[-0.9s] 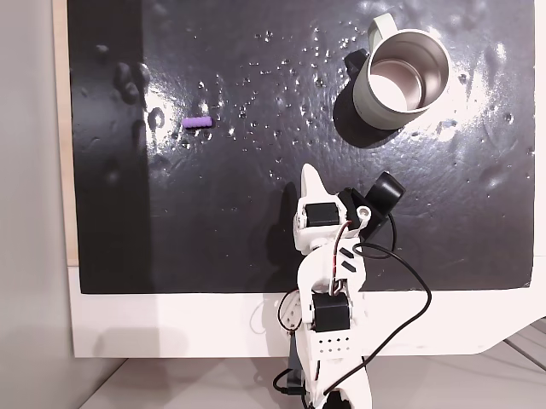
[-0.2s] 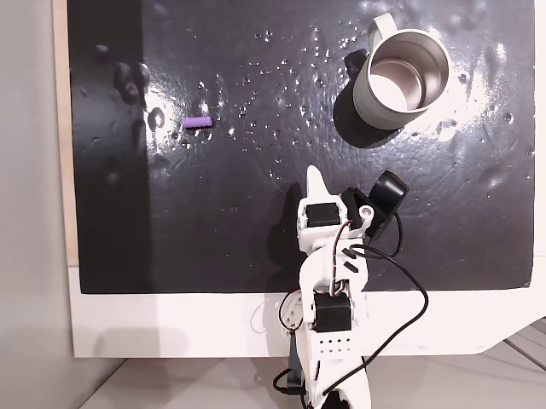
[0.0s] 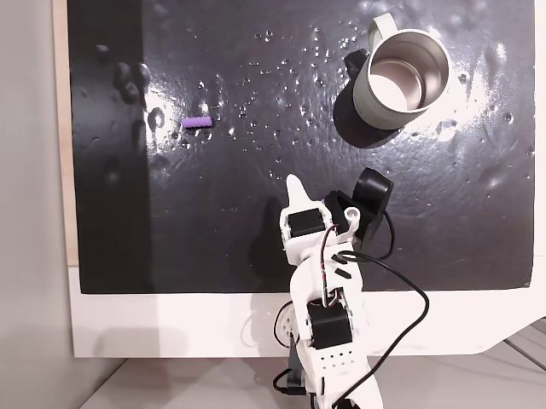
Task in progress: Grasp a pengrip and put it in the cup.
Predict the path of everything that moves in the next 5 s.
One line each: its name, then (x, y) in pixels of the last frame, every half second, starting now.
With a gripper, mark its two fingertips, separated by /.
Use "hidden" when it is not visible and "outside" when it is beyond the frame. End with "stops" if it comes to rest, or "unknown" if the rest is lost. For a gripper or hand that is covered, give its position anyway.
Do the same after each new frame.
purple pen grip: (197, 123) (197, 123) (197, 123) hidden hidden hidden hidden hidden hidden hidden (419, 48)
gripper: (298, 177)/(298, 177) (271, 165)/(271, 165) (234, 134)/(232, 96) (222, 138)/(223, 97) (201, 121)/(199, 83) (198, 130)/(196, 98) (199, 131)/(199, 129) (182, 103)/(182, 101) (199, 73)/(199, 72) (327, 68)/(327, 67) (424, 57)/(425, 56)

